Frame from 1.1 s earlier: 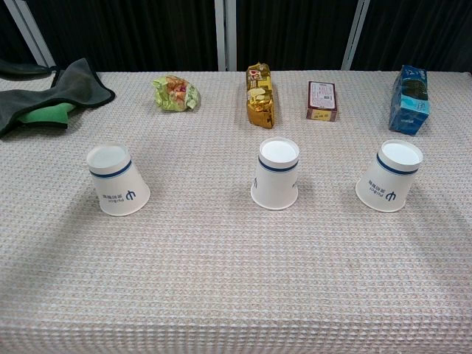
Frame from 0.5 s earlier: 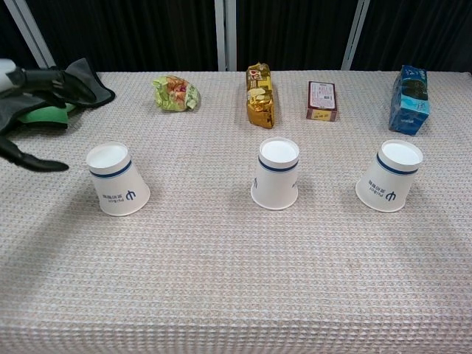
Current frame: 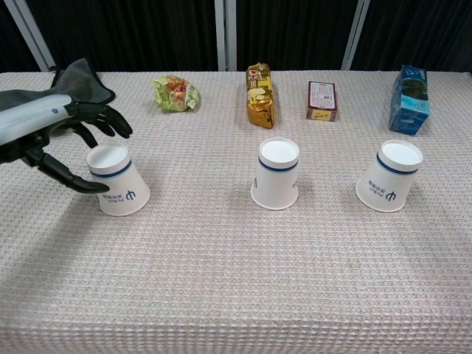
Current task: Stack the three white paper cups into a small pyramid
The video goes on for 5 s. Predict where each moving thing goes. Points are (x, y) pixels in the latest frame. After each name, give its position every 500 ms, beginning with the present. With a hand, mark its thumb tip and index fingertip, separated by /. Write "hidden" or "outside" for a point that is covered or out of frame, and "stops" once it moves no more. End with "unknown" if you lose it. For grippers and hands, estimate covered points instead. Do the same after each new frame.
white paper cup: (117, 180) (131, 177) (188, 173) (209, 173) (216, 176) stops
white paper cup: (389, 177) (389, 177) (389, 177) (389, 177) (389, 177) (389, 177) (389, 177) (389, 177) (388, 176) (383, 173) (376, 121)
left robot hand: (108, 188)/(131, 135) (125, 186)/(137, 144) (183, 181)/(197, 138) (207, 181)/(219, 139) (215, 184)/(228, 142) (217, 186)/(233, 143) (212, 187)/(235, 137) (193, 176)/(216, 112) (107, 133)/(125, 67) (59, 128)/(77, 62) (35, 128)/(58, 60)
right robot hand: outside outside outside outside outside outside outside outside (453, 172)/(418, 118) (403, 176)/(372, 141) (398, 122)/(367, 83)

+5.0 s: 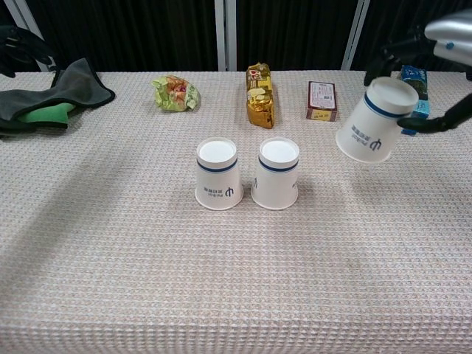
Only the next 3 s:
white paper cup: (376, 121) (277, 109) (245, 122) (247, 123) (251, 123) (245, 124) (245, 124)
left robot hand: (35, 128)/(58, 60) (24, 131)/(41, 55) (22, 134)/(39, 59) (25, 136)/(42, 63) (29, 139)/(46, 66) (29, 138)/(44, 66) (11, 130)/(22, 55)
right robot hand: (398, 122)/(367, 83) (296, 106)/(261, 68) (260, 118)/(224, 85) (261, 119)/(226, 87) (265, 119)/(231, 87) (263, 117)/(222, 80) (294, 90)/(237, 20)

